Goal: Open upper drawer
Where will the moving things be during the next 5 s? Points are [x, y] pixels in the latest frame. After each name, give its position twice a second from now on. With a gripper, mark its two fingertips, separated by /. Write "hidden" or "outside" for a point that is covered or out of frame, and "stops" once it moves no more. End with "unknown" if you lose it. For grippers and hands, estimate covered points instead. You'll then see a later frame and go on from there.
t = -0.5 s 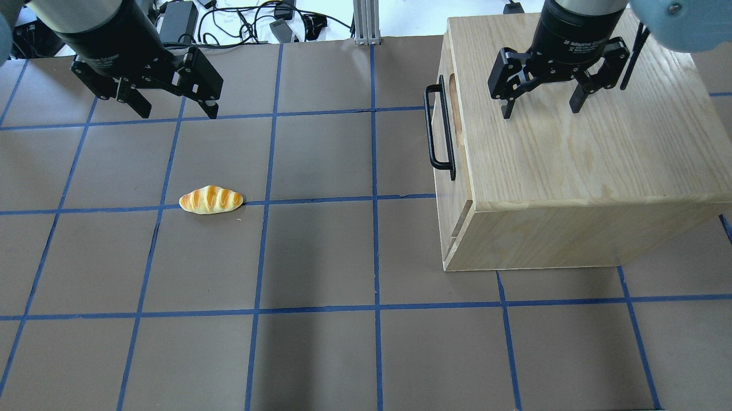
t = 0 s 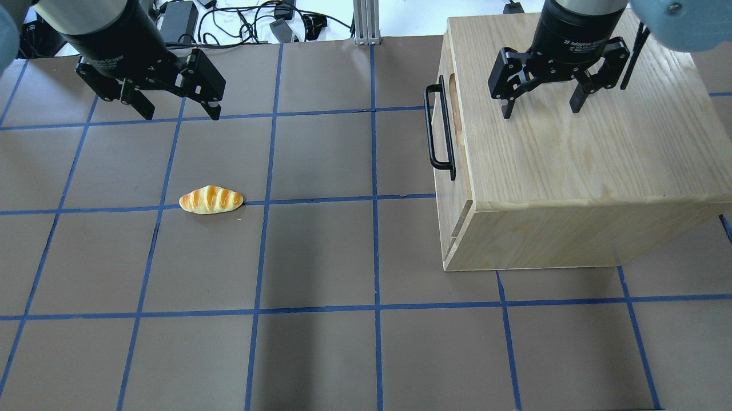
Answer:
robot's left gripper: [155, 115]/[216, 115] [153, 119]/[215, 119] [153, 130]/[214, 131] [155, 127]/[217, 126] [222, 113]/[276, 101] [328, 112]/[374, 89] [377, 125]/[422, 102] [390, 137]/[435, 116] [391, 141]/[436, 122] [389, 144]/[434, 126] [382, 145]/[428, 131]

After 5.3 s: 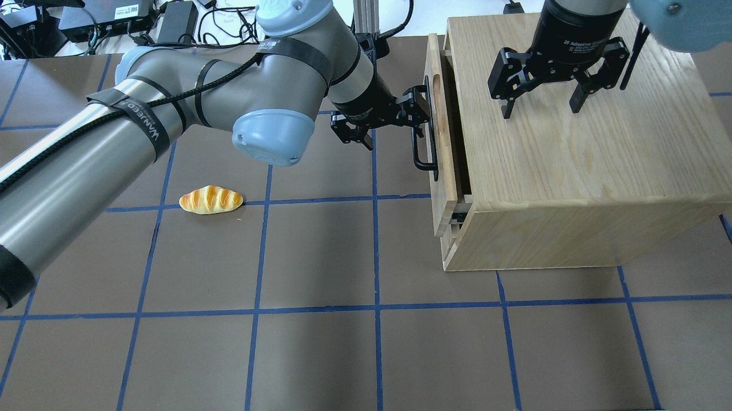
wooden upper drawer with black handle: [541, 132] [523, 133] [494, 135] [478, 135] [467, 136] [452, 136] [437, 137] [422, 138] [409, 138] stops
robot's left gripper: [373, 145]/[419, 134] [355, 145]/[401, 137] [325, 143]/[371, 135] [310, 141]/[355, 133] [301, 142]/[346, 134] [285, 143]/[330, 134] [274, 146]/[319, 139] [259, 149]/[304, 141] [242, 150]/[288, 142] [197, 130]/[250, 126] [129, 99]/[196, 101]

